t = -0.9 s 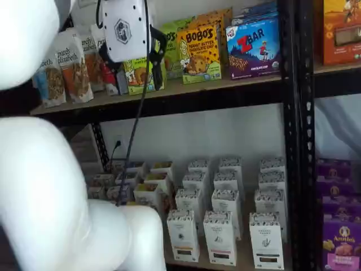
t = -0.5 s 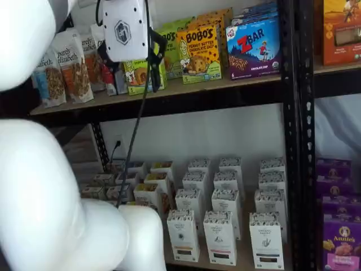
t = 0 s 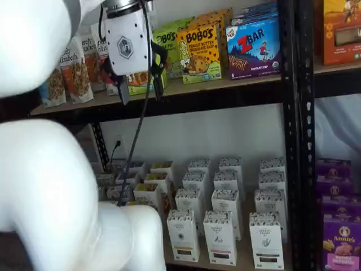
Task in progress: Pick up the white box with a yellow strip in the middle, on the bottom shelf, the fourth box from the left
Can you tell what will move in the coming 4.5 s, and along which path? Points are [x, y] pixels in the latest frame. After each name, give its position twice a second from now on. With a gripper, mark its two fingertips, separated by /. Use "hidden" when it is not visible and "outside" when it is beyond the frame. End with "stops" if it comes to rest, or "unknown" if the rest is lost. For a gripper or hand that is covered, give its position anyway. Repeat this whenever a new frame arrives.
gripper: [127, 97]/[159, 93] [134, 116]/[163, 113] [141, 137]/[169, 134] [143, 154]/[169, 153] [144, 167]/[168, 167] [141, 182]/[163, 182] [142, 190]/[164, 190] [148, 196]/[169, 196] [151, 199]/[171, 200] [156, 198]/[175, 199]

